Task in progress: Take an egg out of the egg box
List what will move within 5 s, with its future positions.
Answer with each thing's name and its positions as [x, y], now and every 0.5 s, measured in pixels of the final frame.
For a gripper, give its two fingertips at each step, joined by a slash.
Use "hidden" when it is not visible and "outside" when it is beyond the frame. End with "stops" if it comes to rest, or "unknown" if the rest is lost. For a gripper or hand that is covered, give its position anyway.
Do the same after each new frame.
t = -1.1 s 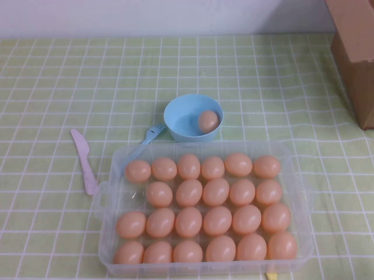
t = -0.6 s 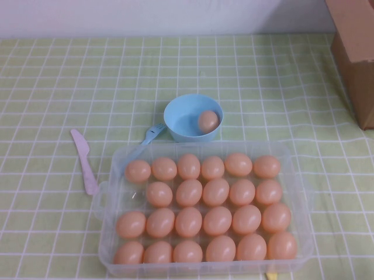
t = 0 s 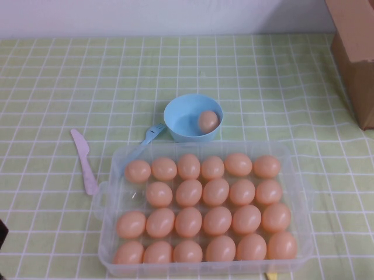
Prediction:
robot's left gripper: outside [48, 180]/[48, 180] [130, 154]/[130, 154] [152, 182]/[152, 182] [146, 172]/[162, 186] [147, 180]/[169, 195] [147, 193]/[168, 207] [150, 195]/[165, 205] [149, 196]/[164, 205] [167, 104]/[184, 114] [183, 112]/[198, 121]

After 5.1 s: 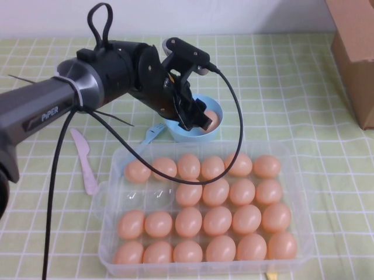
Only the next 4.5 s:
robot's left gripper: [184, 112]/[199, 122] [181, 106]/[200, 119] [188, 90]/[189, 90] [155, 84]/[155, 84] [96, 175]/[96, 175] [36, 220]/[36, 220] [12, 227]/[12, 227] outside outside outside

